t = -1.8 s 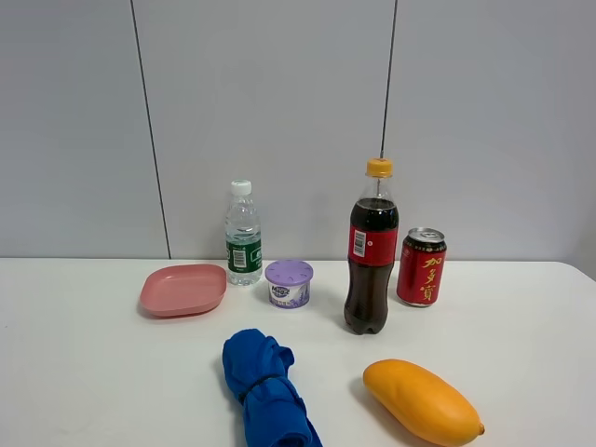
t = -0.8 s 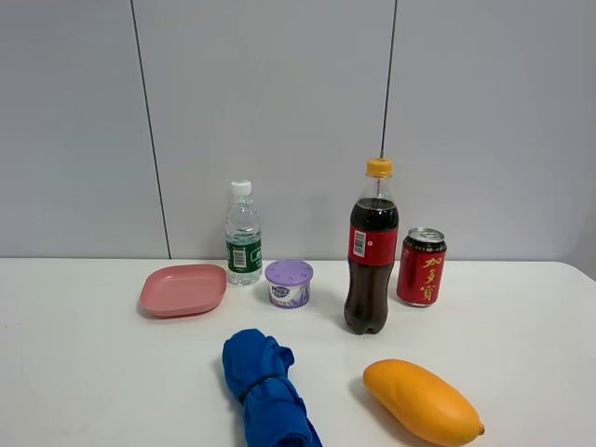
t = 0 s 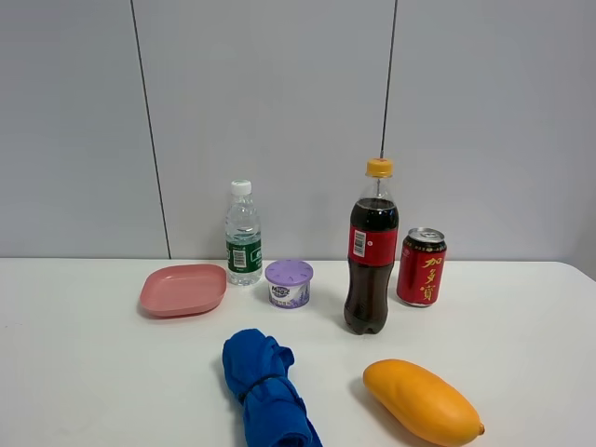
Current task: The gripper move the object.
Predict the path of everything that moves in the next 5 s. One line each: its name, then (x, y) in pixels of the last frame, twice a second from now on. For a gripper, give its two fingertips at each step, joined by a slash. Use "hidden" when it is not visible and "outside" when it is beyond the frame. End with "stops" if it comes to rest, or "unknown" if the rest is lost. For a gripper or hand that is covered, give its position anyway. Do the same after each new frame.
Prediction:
black robot gripper: outside outside outside outside (431, 336)/(505, 304) (389, 390)/(456, 349) (384, 415)/(450, 372) (386, 424)/(450, 381) (388, 429)/(451, 386) (392, 432)/(451, 391) (399, 428)/(448, 390)

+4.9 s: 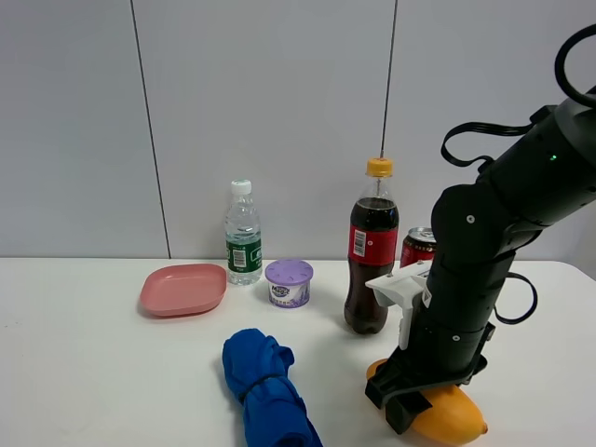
orange mango: (426, 401) (435, 366) (326, 253) (237, 185) (198, 232) (179, 262) (179, 273) stops
black robot gripper: (398, 432)/(446, 395) (403, 401)/(454, 362) (297, 288)/(344, 250) (213, 222)/(254, 183) (187, 279)/(216, 229) (178, 313)/(201, 250) (184, 326)/(207, 247) (185, 327)/(209, 249) (173, 265)/(191, 211) (157, 181)/(167, 162) outside

